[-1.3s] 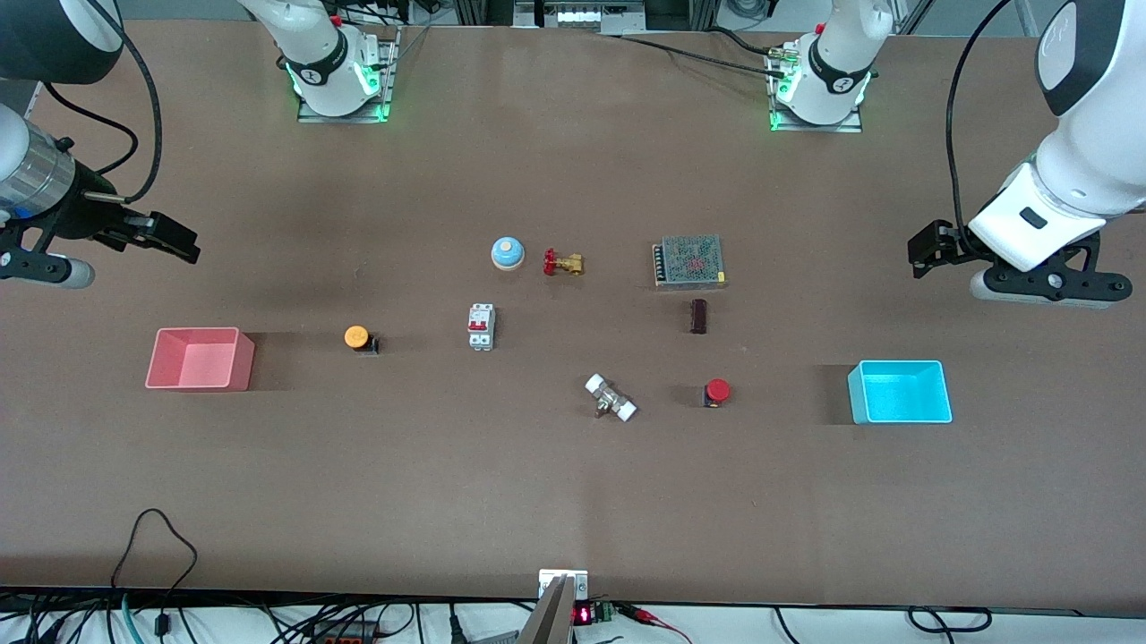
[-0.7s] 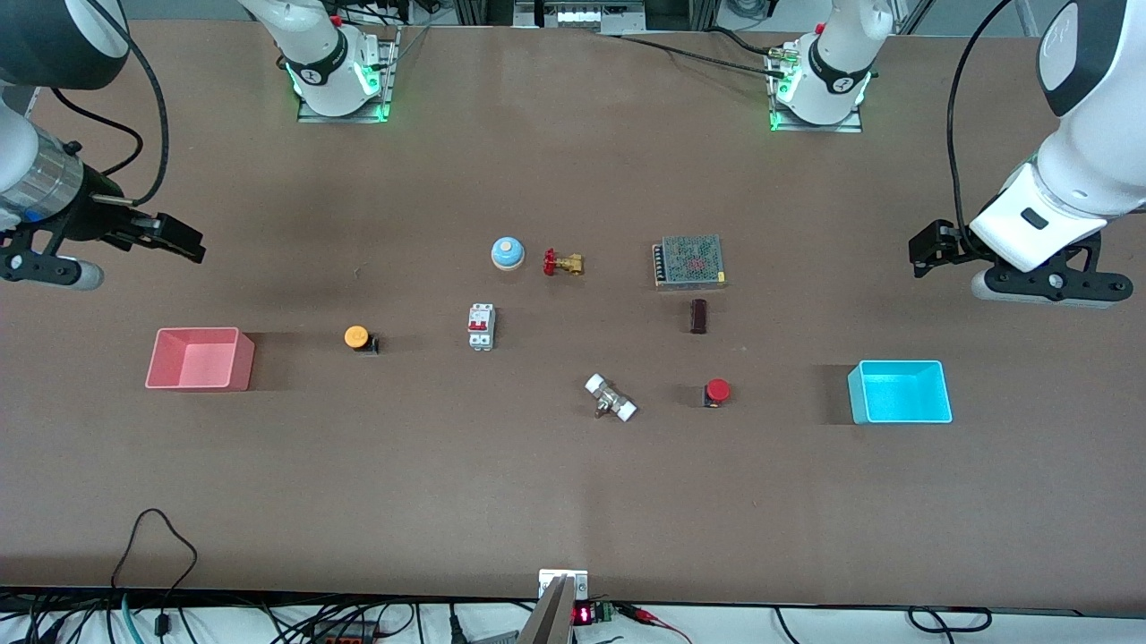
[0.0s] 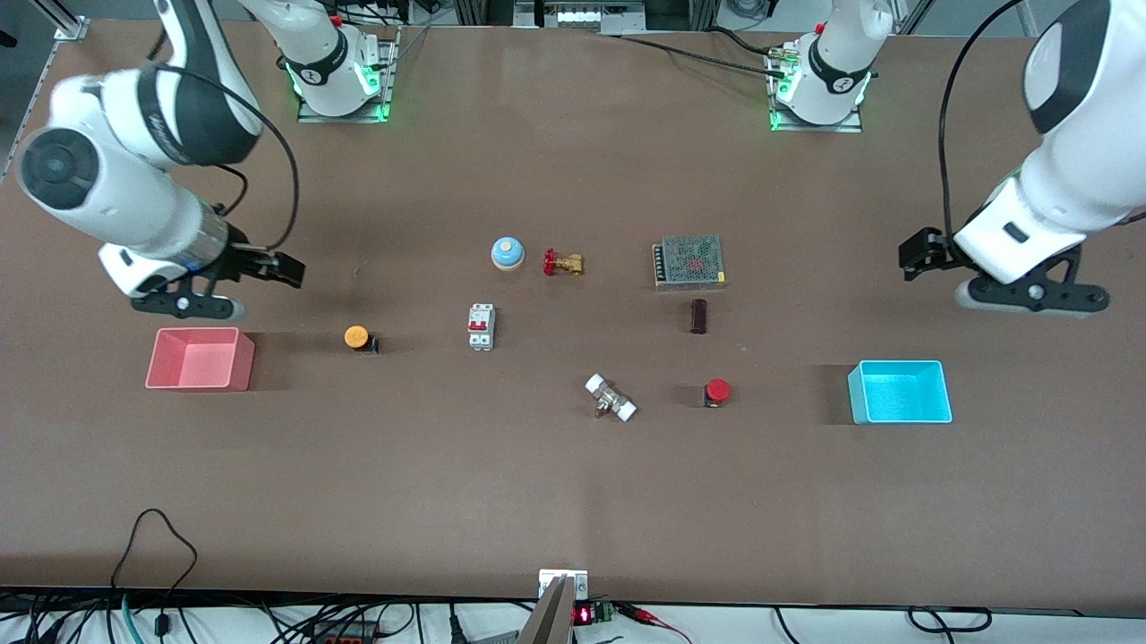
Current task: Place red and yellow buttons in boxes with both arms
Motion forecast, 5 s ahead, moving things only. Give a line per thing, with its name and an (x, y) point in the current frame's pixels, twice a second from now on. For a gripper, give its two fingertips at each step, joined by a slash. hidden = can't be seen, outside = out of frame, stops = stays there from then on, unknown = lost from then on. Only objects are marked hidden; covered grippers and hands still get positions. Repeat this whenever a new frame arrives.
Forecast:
yellow push button: (360, 338) (360, 338) (360, 338) (360, 338) (360, 338) (360, 338) (360, 338) (308, 335) (254, 333) (169, 344) (178, 351)
red push button: (716, 392) (716, 392) (716, 392) hidden hidden hidden (894, 385) stops
robot's left gripper: (909, 275)/(981, 281) (814, 318)/(876, 324) (728, 379)/(781, 387) (695, 399)/(743, 407) (703, 404)/(723, 407) (734, 404)/(755, 406) (883, 393)/(907, 393) (907, 400)/(929, 401) (890, 396)/(910, 397) (882, 395)/(928, 397) (915, 373)/(974, 376)
robot's right gripper: (237, 276)/(293, 282) (299, 315)/(349, 321) (324, 332)/(371, 336) (326, 334)/(373, 336) (333, 342)/(381, 342) (338, 344)/(383, 344) (351, 348)/(372, 347) (346, 350)/(367, 350) (237, 345)/(263, 344) (165, 357)/(190, 356) (186, 371)/(209, 370)

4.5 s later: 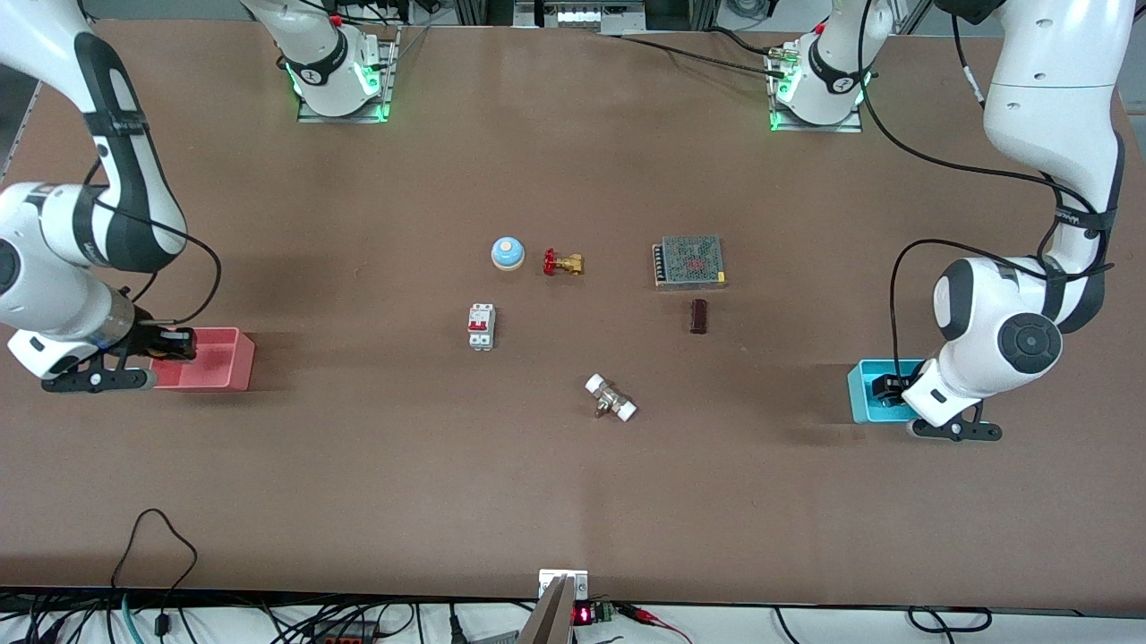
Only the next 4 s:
yellow push button: (168, 343) (178, 350) (187, 357) (194, 362) stops
robot's left gripper: (882, 395)/(926, 398) (912, 377)/(969, 379) (944, 336)/(1015, 340) (952, 325)/(1025, 329) (943, 251)/(1015, 254) (952, 259)/(1026, 262) stops
robot's right gripper: (163, 355)/(189, 354) (187, 371)/(210, 370) (185, 371)/(207, 370) (185, 370)/(213, 369) (169, 371)/(220, 369) (147, 352)/(202, 351) (124, 288)/(193, 281) (136, 256)/(205, 250) (128, 246)/(197, 241)

